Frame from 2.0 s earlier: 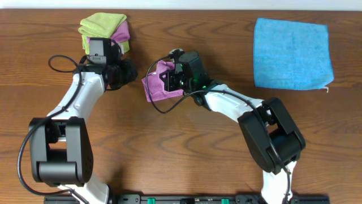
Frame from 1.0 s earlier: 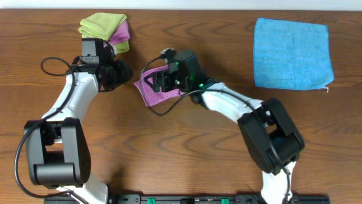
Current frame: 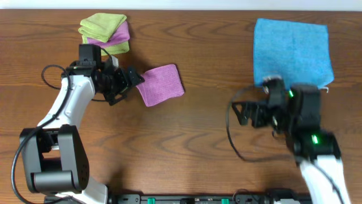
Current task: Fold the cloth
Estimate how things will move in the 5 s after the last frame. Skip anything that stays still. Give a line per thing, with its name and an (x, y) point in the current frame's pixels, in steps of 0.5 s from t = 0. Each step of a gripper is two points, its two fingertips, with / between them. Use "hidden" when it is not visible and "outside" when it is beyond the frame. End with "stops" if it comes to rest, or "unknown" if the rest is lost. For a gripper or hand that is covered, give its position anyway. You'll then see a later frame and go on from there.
purple cloth: (161, 84) (161, 84) (161, 84) (163, 83) (166, 78) (170, 71) (175, 64) (170, 44) (163, 23) (120, 1) hidden
robot's left gripper: (127, 94)/(144, 80) (135, 107)/(149, 92) (142, 108)/(155, 92) (147, 102)/(160, 87) (157, 90)/(164, 83) (165, 87)/(165, 87) (167, 73)/(168, 72) (168, 47)/(168, 47) (158, 18)/(158, 18) outside outside
robot's right gripper: (232, 103)/(257, 101) (240, 119)/(264, 117) stops

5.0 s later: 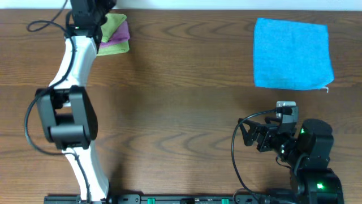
purple cloth: hidden (113, 15) (115, 21) (113, 22) (112, 22) (113, 22) (113, 22) (113, 23) (111, 25) stops
robot's left gripper: outside (111, 14)/(112, 14) (111, 28)/(111, 27) (108, 34)/(108, 34) (88, 34)/(101, 24) (86, 27)/(100, 16) (102, 8)/(102, 8) (106, 21)/(106, 21) (98, 29)/(98, 29) (93, 31)/(94, 30) (95, 28)/(96, 27)

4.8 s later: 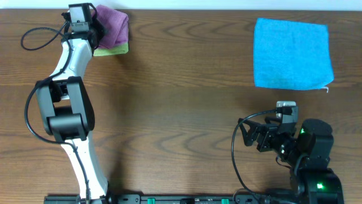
robot's left gripper: (95, 30)/(96, 30) (91, 27)/(94, 24) (81, 38)/(104, 26) (93, 41)/(117, 31) (70, 67)/(101, 57) (61, 99)/(95, 89) (69, 129)/(100, 119) (77, 144)/(105, 135) (82, 146)/(110, 139) (85, 149)/(113, 144) (88, 146)/(116, 145)

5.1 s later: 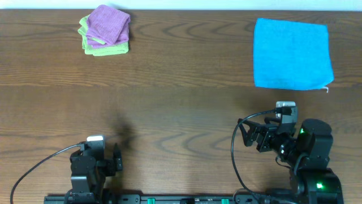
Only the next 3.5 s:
robot's right gripper: (239, 121)/(263, 119) (239, 124)/(263, 123) (242, 136)/(269, 131) (243, 142)/(271, 135) stops

